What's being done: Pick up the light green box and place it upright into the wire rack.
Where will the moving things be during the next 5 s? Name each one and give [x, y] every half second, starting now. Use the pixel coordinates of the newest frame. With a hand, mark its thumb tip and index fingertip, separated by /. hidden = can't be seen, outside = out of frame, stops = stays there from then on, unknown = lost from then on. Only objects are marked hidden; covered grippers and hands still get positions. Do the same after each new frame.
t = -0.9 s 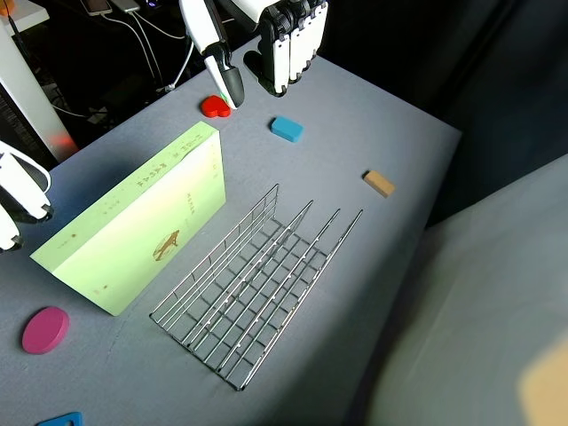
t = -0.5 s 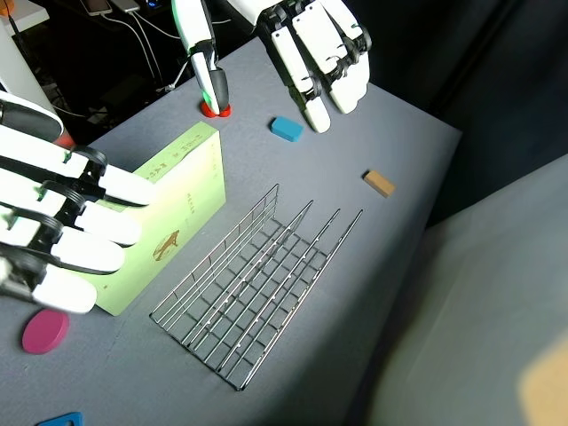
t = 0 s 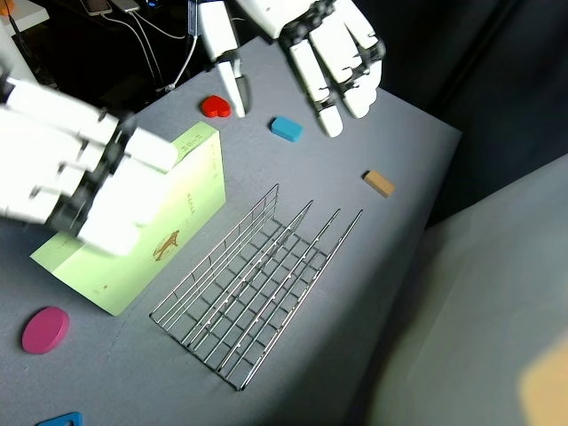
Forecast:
light green box: [138, 218] [138, 218] [138, 218] [138, 218] [138, 218] [121, 216] [114, 200] [129, 181] [169, 170] [205, 183] [215, 192]
left robot hand: [89, 151]/[176, 158] [120, 164]/[212, 162] [129, 167]/[222, 169] [132, 174]/[223, 180] [133, 178]/[211, 192] [128, 180]/[182, 189] [121, 155]/[186, 166] [134, 116]/[208, 124] [184, 98]/[260, 100] [218, 129]/[289, 133] [227, 146]/[295, 151]
right robot hand: [242, 115]/[335, 135] [275, 102]/[365, 115] [287, 95]/[375, 106] [280, 98]/[366, 112] [278, 99]/[362, 115] [279, 99]/[362, 115] [280, 98]/[362, 113] [284, 93]/[365, 107] [285, 91]/[366, 105] [283, 92]/[362, 108] [283, 92]/[363, 108]

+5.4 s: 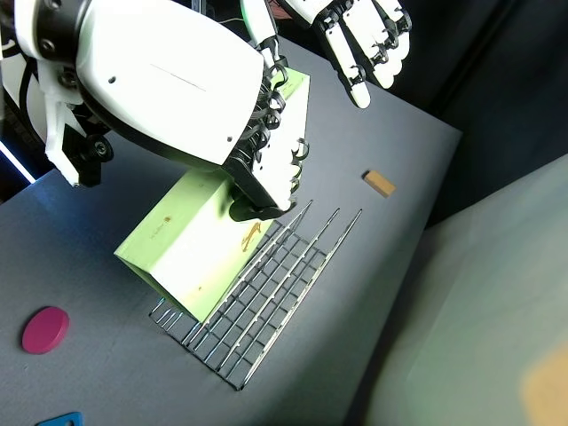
light green box: [219, 197] [219, 201] [222, 200] [224, 200] [220, 212] [214, 225] [217, 231] [219, 236] [219, 246] [218, 250] [221, 250]
left robot hand: [231, 155]/[296, 160] [224, 175]/[287, 190] [227, 174]/[290, 188] [229, 174]/[293, 187] [225, 184]/[289, 198] [219, 193]/[283, 205] [222, 199]/[283, 211] [224, 204]/[284, 213] [221, 216]/[278, 223] [219, 221]/[275, 229] [217, 217]/[289, 223]

